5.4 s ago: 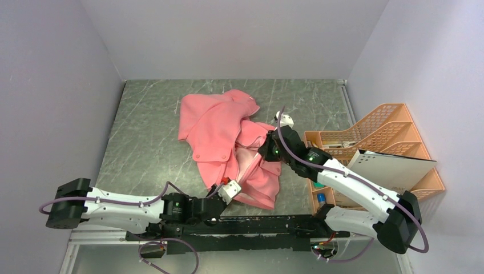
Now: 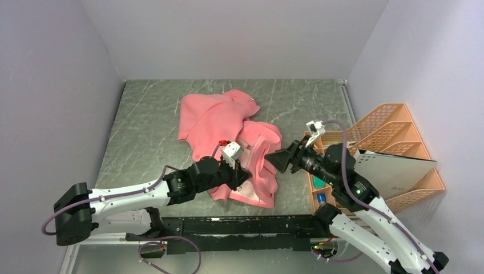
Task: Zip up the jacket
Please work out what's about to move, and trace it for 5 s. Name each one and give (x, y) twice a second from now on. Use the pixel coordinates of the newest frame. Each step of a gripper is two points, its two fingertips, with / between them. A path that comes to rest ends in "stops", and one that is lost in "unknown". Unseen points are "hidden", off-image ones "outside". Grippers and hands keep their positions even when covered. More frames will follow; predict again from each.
robot's left gripper: (251, 174)/(251, 174) (258, 152)/(258, 152) (253, 138)/(253, 138) (247, 138)/(248, 138) (241, 146)/(241, 146) (235, 165)/(235, 165) (234, 171)/(234, 171) (235, 165)/(235, 165) (235, 160)/(235, 160) stops
robot's right gripper: (265, 155)/(275, 151) (260, 164)/(266, 160) (217, 200)/(225, 191) (226, 177)/(239, 169) (245, 157)/(258, 152) (252, 152)/(267, 149) (253, 164)/(264, 157) (226, 211)/(234, 198) (211, 203)/(222, 190) (215, 189)/(225, 175) (225, 174)/(234, 161)

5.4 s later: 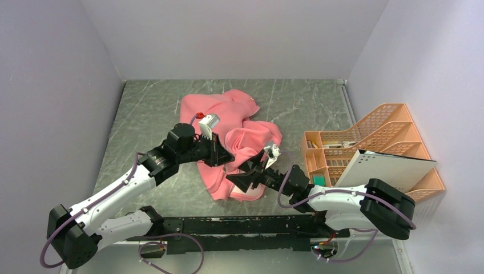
robot's left gripper: (234, 158)/(234, 158) (234, 157)/(234, 157) (233, 159)/(233, 159) (233, 159)/(233, 159) (233, 160)/(233, 160) (233, 160)/(233, 160) (233, 160)/(233, 161) (231, 158)/(236, 160) (216, 154)/(232, 159) (214, 151)/(229, 158) (226, 154)/(237, 161)
robot's right gripper: (226, 175)/(232, 164) (226, 173)/(230, 165) (226, 169)/(230, 164) (225, 168)/(228, 164) (225, 168)/(227, 166) (224, 169)/(227, 165) (226, 168)/(226, 167) (226, 167)/(226, 167) (238, 158)/(238, 158) (248, 161)/(248, 160) (243, 167)/(243, 167)

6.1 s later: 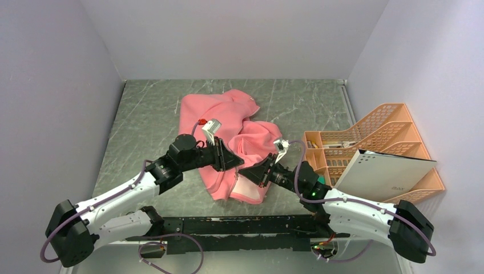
robot's left gripper: (242, 160)/(243, 161) (243, 161)/(243, 161) (243, 161)/(243, 161) (238, 159)/(245, 163) (218, 156)/(231, 162) (213, 178)/(228, 184) (212, 196)/(228, 202) (212, 197)/(228, 203) (212, 192)/(228, 197) (220, 193)/(229, 195) (220, 194)/(229, 197)
robot's right gripper: (239, 170)/(239, 170) (238, 170)/(239, 169) (237, 170)/(238, 169) (237, 170)/(238, 169) (240, 157)/(241, 157) (256, 153)/(256, 153) (263, 154)/(264, 154) (256, 158)/(257, 158) stops

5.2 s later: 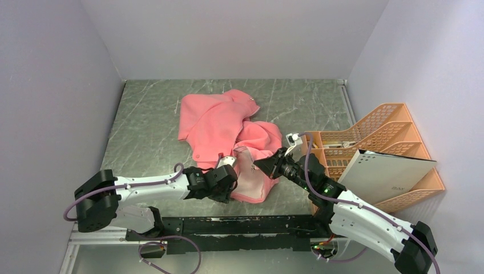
robot's left gripper: (220, 194)/(229, 197) (223, 195)/(226, 196) (224, 193)/(230, 195) (222, 192)/(231, 195) (222, 192)/(229, 194) (223, 193)/(228, 195) (228, 192)/(229, 193) (233, 185)/(233, 185) (230, 166)/(230, 166) (228, 148)/(228, 148) (228, 143)/(229, 143)
robot's right gripper: (255, 161)/(256, 161) (256, 160)/(256, 160) (256, 161)/(256, 161) (256, 161)/(256, 161) (256, 162)/(256, 161) (255, 161)/(256, 161) (255, 162)/(255, 161) (253, 159)/(253, 158) (253, 150)/(253, 150) (245, 151)/(246, 151) (242, 147)/(242, 147)

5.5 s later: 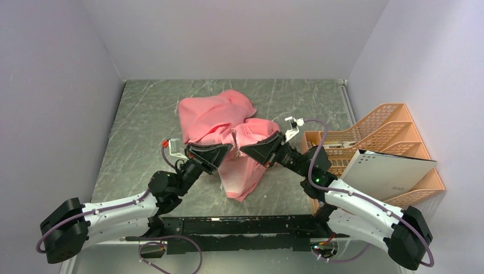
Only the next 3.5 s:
robot's left gripper: (231, 144)/(231, 144) (231, 145)/(231, 145) (231, 146)/(231, 146) (234, 148)/(234, 148) (235, 149)/(235, 149) (236, 150)/(236, 150) (239, 150)/(239, 150) (238, 153)/(239, 153)

